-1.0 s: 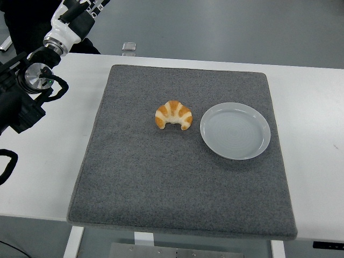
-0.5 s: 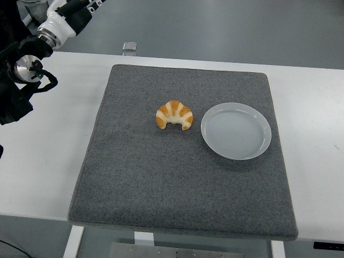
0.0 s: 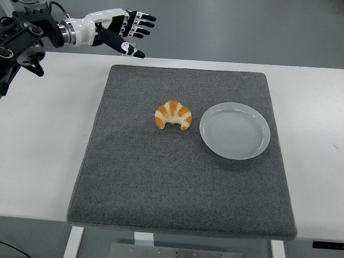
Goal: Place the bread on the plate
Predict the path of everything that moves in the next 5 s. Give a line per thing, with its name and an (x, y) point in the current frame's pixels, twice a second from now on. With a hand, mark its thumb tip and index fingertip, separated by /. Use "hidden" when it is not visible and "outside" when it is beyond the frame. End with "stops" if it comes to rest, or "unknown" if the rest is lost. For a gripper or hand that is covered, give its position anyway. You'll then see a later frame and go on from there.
croissant bread: (174, 114) (174, 114) (174, 114) (174, 114) (173, 115) (172, 116) (169, 111) (170, 110) (189, 65) (211, 57) (226, 95)
black and white robot hand: (144, 56)/(155, 19) (153, 95)/(175, 64) (163, 119)/(188, 90) (168, 126)/(191, 98) (170, 127)/(191, 103) (172, 125)/(188, 109) (171, 118)/(184, 107) (173, 116)/(186, 105) (192, 73)/(208, 60) (212, 65)/(231, 53) (226, 102)/(246, 94)

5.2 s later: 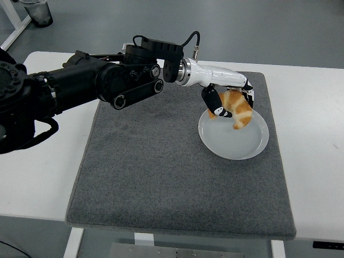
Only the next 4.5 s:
croissant bread: (232, 108) (222, 120) (215, 116) (211, 115) (212, 116) (211, 118) (213, 118) (217, 117) stops
black and white robot hand: (231, 115)/(252, 108) (223, 126)/(242, 119) (215, 123)/(233, 114) (211, 122)/(229, 112) (213, 123)/(230, 113) (212, 125)/(229, 115) (216, 115)/(234, 94) (224, 96)/(242, 55) (179, 19)/(165, 2) (105, 45)/(109, 17)

